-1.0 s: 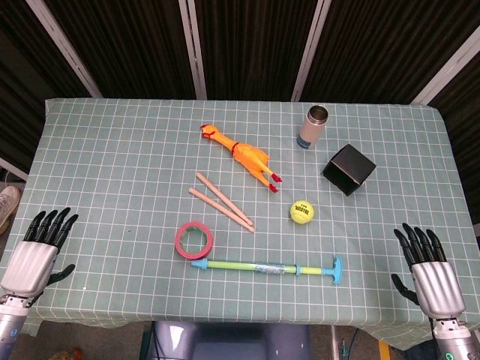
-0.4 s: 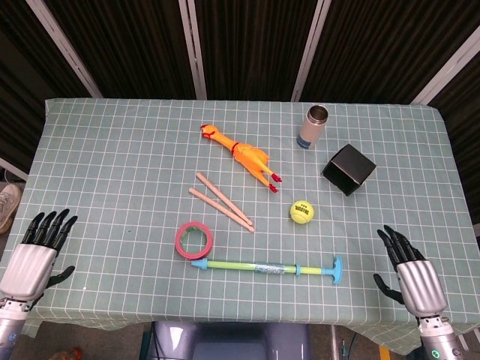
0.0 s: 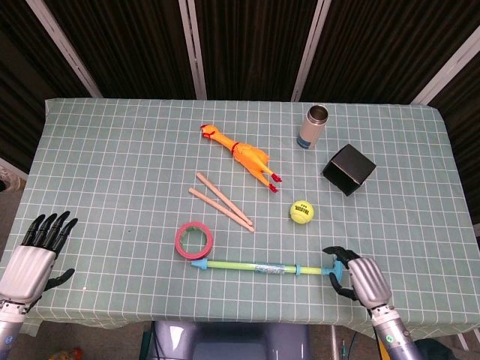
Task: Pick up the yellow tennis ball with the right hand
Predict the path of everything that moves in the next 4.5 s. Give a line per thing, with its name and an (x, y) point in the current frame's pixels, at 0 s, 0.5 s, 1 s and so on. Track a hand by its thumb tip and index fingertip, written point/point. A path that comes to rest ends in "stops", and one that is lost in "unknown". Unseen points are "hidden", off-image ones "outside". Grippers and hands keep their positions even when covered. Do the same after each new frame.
yellow tennis ball: (301, 212) (301, 212) (301, 212) (305, 210) (320, 202) (334, 197) (344, 194) (346, 186) (345, 170) (345, 170)
green and blue water squirter: (270, 268) (270, 268) (270, 268) (270, 267) (272, 264) (281, 262) (287, 263) stops
left robot hand: (73, 270)/(77, 219) (70, 266)/(72, 215) (67, 262)/(67, 210) (67, 261)/(67, 209) (70, 260)/(71, 209) (73, 260)/(75, 209) (75, 259)/(78, 209) (77, 257)/(79, 207) stops
right robot hand: (331, 274)/(323, 250) (296, 262)/(290, 232) (280, 251)/(275, 220) (283, 239)/(279, 209) (299, 234)/(295, 205) (315, 229)/(313, 198) (330, 228)/(327, 198) (340, 220)/(336, 191) (346, 215)/(349, 190) (347, 214)/(352, 188)

